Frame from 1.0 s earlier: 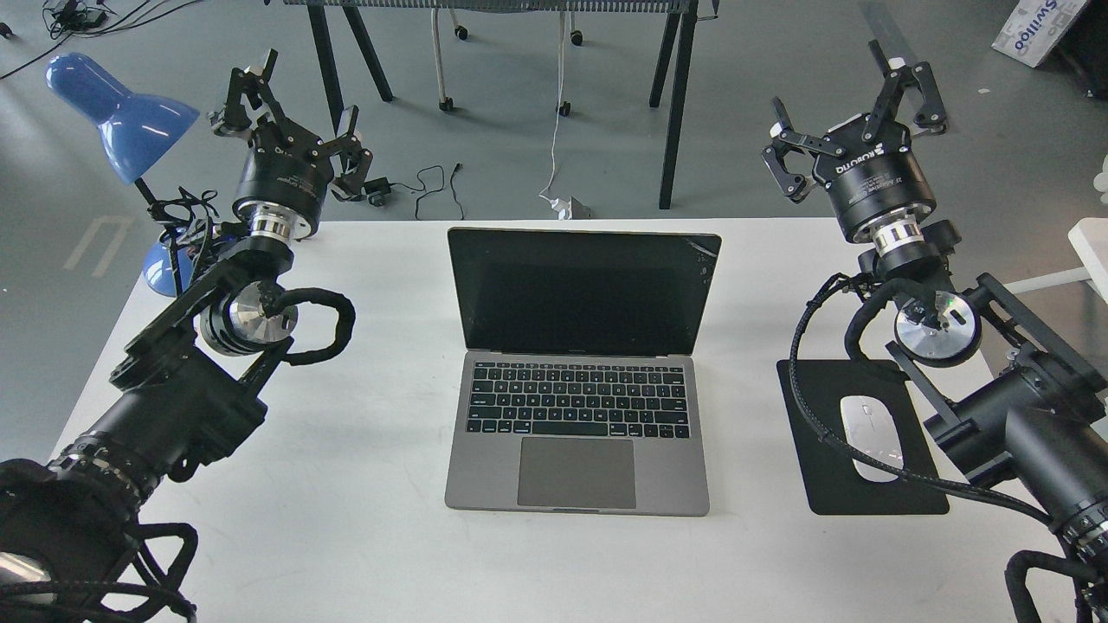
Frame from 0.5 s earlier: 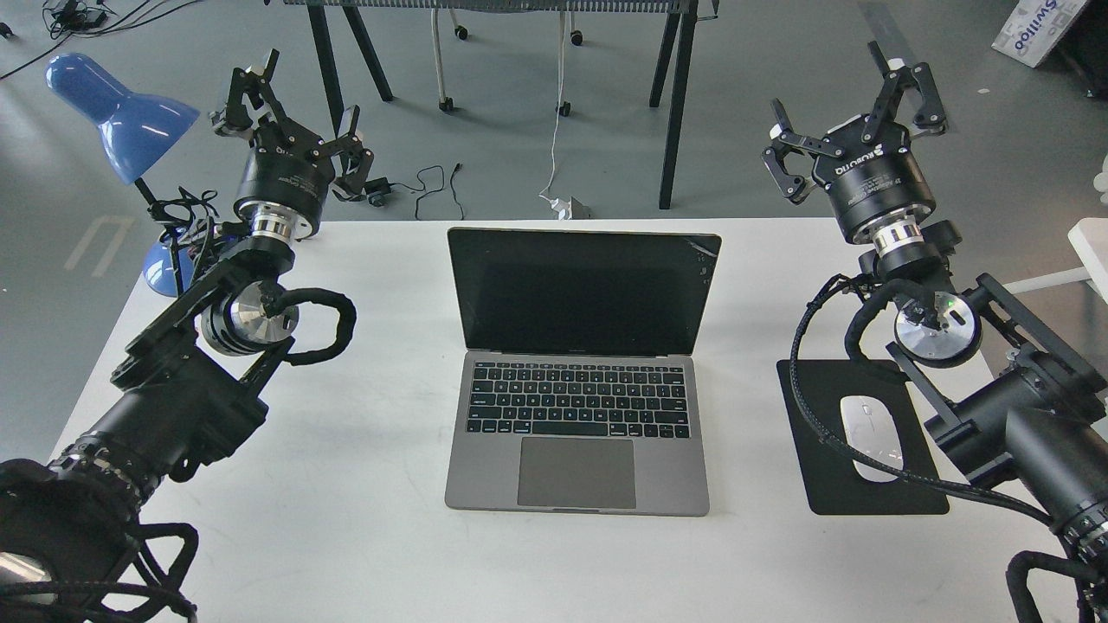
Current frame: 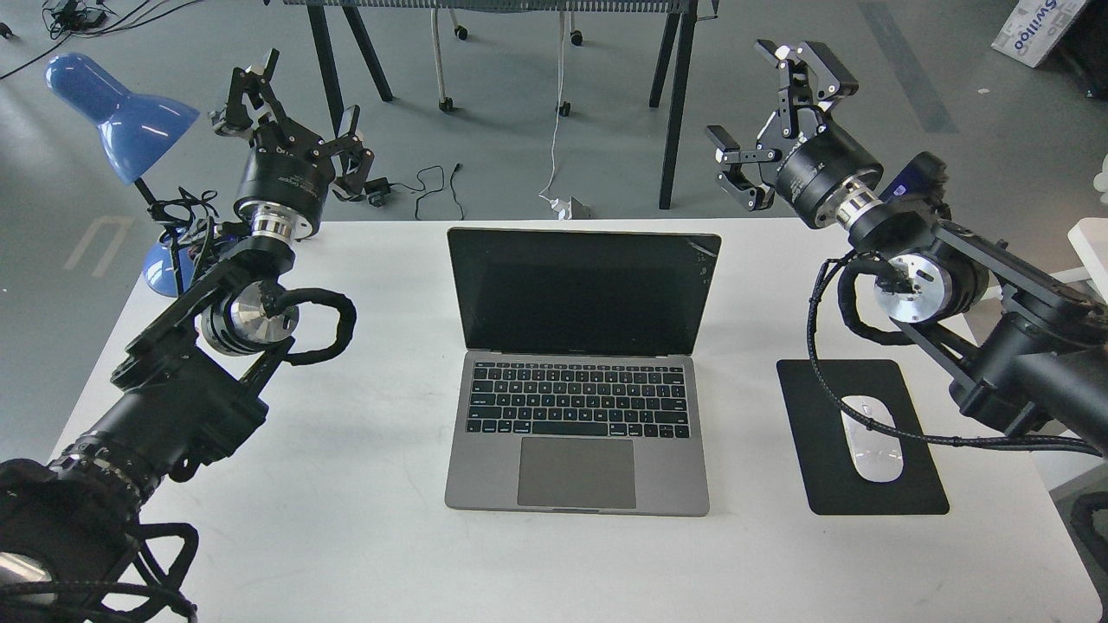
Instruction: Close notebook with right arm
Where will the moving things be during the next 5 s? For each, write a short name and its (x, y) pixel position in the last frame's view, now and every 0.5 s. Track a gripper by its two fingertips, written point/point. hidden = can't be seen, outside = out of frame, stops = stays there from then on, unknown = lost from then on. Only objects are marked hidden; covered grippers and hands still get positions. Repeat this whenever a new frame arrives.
grey laptop: (580, 370) (580, 370) (580, 370) (580, 370) (580, 374) (580, 387) (578, 426) stops
robot's right gripper: (757, 45)/(711, 124) (722, 69)/(708, 144) (696, 72)/(714, 135) (644, 133)/(676, 183) (618, 158)/(652, 205) (585, 202)/(622, 246) (553, 288)/(595, 325) (571, 381)/(617, 405) (577, 435)/(625, 453) (586, 466)/(635, 480) (568, 397)/(613, 417)

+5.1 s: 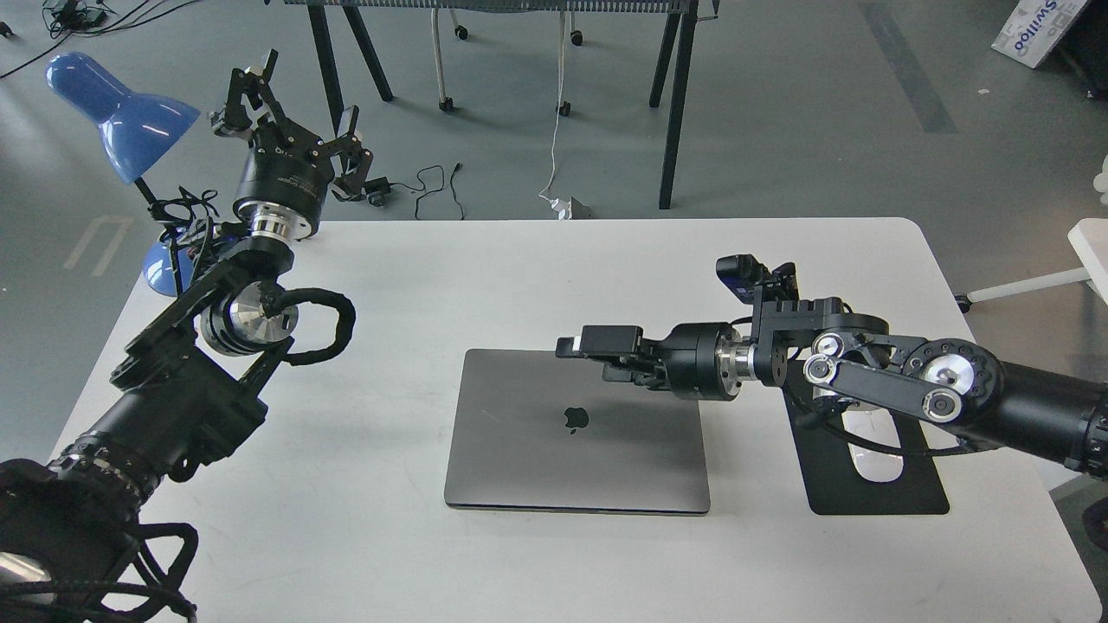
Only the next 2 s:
robot's right gripper: (559, 349)/(602, 373) (656, 22)/(652, 99) outside/(737, 56) (825, 23)/(741, 81) (822, 37)/(739, 92)

